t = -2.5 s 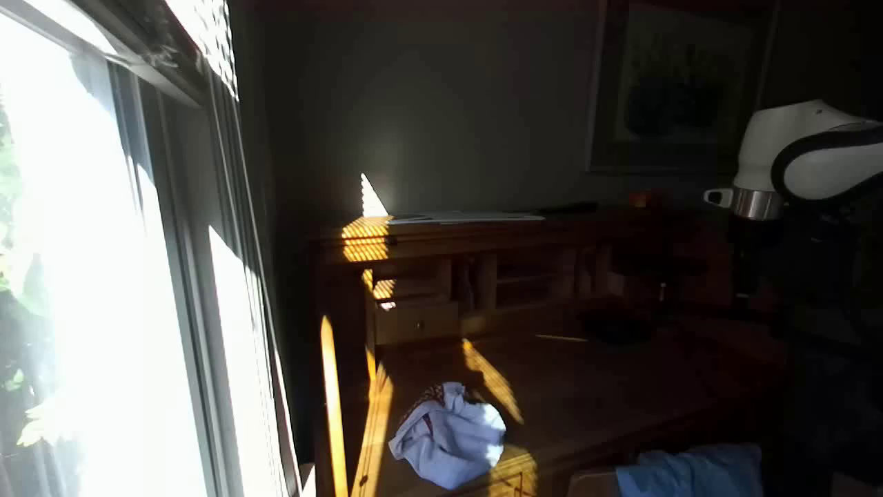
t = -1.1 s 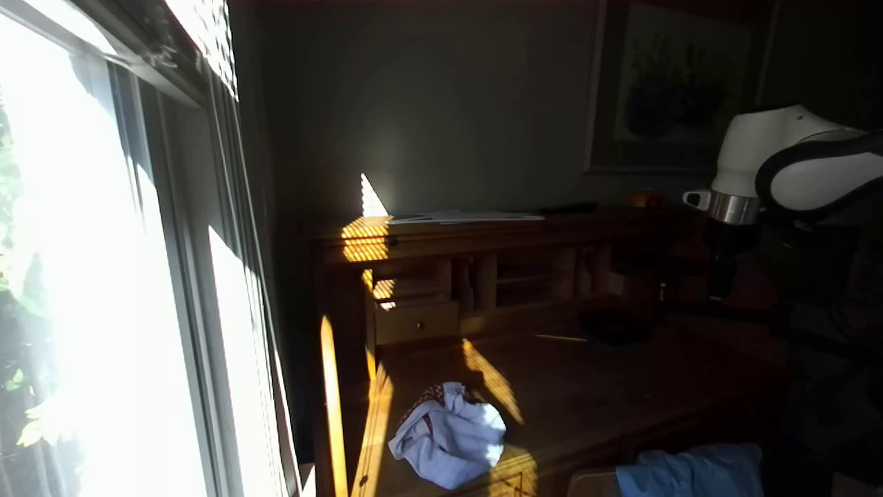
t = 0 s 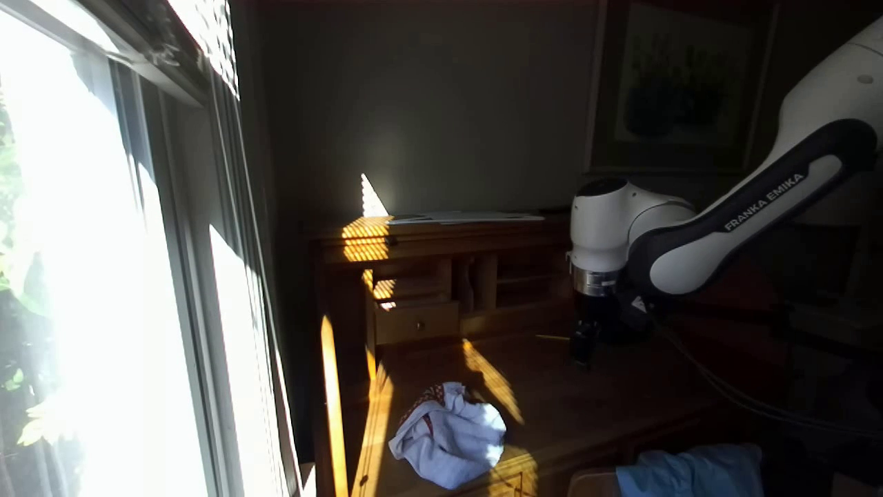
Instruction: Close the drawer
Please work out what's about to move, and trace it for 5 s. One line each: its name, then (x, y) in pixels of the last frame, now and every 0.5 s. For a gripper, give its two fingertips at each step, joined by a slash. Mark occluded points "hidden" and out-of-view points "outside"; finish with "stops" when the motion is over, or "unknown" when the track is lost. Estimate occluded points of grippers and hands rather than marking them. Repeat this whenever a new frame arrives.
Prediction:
gripper: (605, 345)/(583, 370) (563, 355)/(535, 376) (562, 355)/(535, 375) (547, 354)/(519, 374) (507, 355)/(475, 370) (475, 352)/(439, 362) (458, 341)/(421, 347) (451, 339)/(415, 344) (449, 335)/(413, 339) (445, 334)/(410, 338) (440, 330)/(405, 333)

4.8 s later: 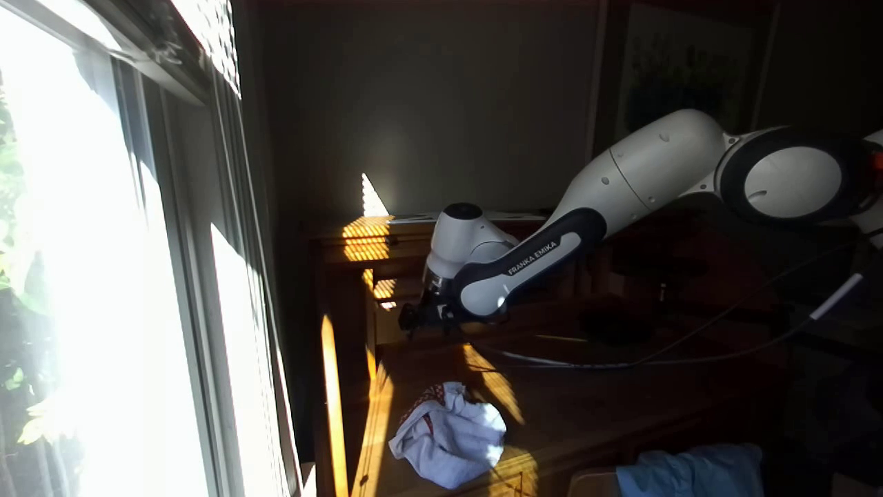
gripper: (442, 333)/(408, 336) (437, 330)/(402, 333) (436, 331)/(400, 332) (432, 334)/(397, 334) (429, 337)/(394, 337) (429, 337)/(394, 337) (429, 336)/(394, 337) (429, 336)/(394, 336) (430, 335)/(394, 335) (430, 335)/(394, 335) (438, 301)/(406, 305)

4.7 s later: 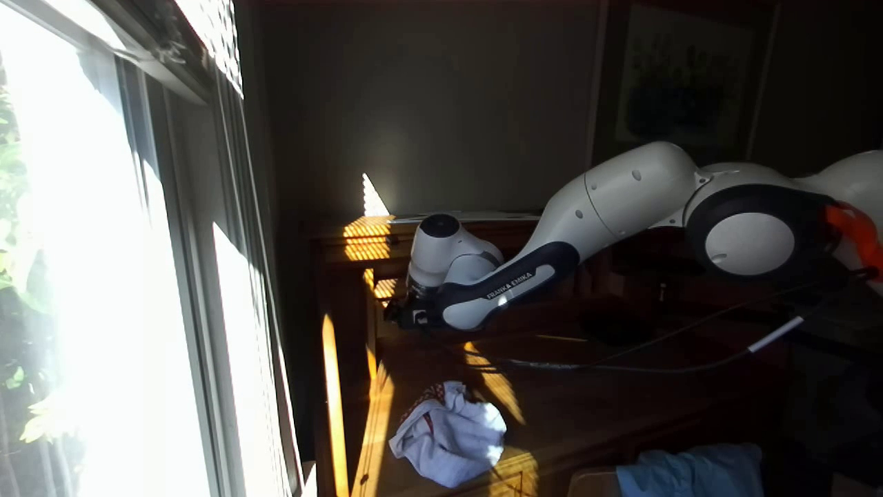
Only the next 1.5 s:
gripper: (432, 324)/(397, 325) (438, 301)/(406, 305) (449, 295)/(416, 297) (468, 289)/(433, 293)

